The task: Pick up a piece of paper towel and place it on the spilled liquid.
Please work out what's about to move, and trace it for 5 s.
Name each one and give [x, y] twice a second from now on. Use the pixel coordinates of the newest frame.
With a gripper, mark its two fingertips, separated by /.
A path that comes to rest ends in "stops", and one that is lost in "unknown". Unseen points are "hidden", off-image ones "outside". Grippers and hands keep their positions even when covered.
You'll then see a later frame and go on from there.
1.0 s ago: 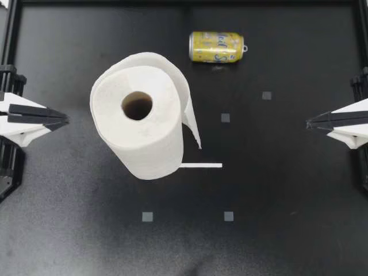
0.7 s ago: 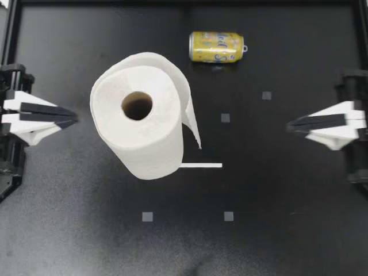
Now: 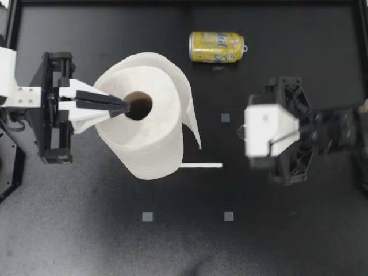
white paper towel sheet: [181, 98] [181, 98] [182, 98] [182, 98] [184, 97] [189, 99] [198, 112] [207, 124] [230, 132] [243, 129] [257, 125]
right gripper: [238, 134]/[238, 129] [229, 139]/[232, 135] [199, 154]/[220, 136] [181, 123]/[210, 112] [181, 105]/[205, 95] [186, 101]/[197, 96] [195, 113]/[198, 111] [225, 122]/[228, 120] [256, 132]/[259, 129] [266, 127]/[269, 125] [277, 122]/[279, 120]

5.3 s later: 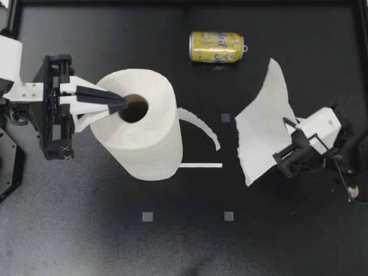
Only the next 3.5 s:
white paper towel sheet: [265, 123] [265, 106] [268, 90] [261, 74] [262, 59] [263, 57] [266, 55] [267, 55]
left gripper: [127, 101]/[127, 106] [116, 99]/[116, 104] [112, 97]/[112, 102] [112, 97]/[112, 102] stops
right gripper: [283, 120]/[285, 117] [280, 100]/[282, 98] [280, 83]/[282, 80] [271, 65]/[272, 63] [267, 52]/[268, 49] [267, 47]/[268, 43] [269, 43]/[270, 32] [282, 47]/[280, 28]

